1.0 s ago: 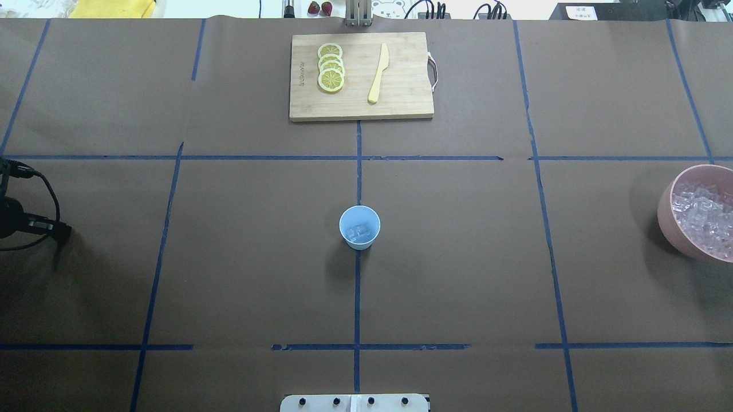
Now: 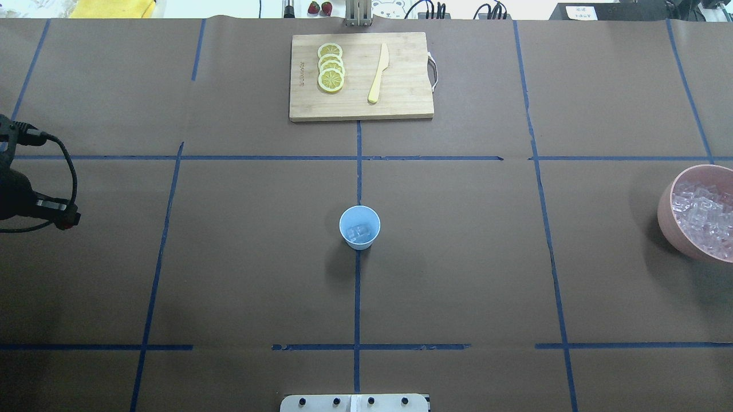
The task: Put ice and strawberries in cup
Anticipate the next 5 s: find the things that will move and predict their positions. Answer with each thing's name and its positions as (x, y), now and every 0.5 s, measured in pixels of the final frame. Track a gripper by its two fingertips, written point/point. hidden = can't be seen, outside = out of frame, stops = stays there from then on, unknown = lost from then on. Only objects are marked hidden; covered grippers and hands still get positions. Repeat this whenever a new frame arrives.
red strawberry: hidden (109, 209) (229, 224) (320, 214) (358, 221) stops
black robot gripper: (63, 227)/(66, 216) (108, 212)/(111, 202) (225, 227)/(231, 216) (317, 217)/(322, 206) (355, 219)/(361, 207) (347, 222)/(352, 208) (324, 220)/(327, 204) (179, 201)/(184, 187) outside outside outside

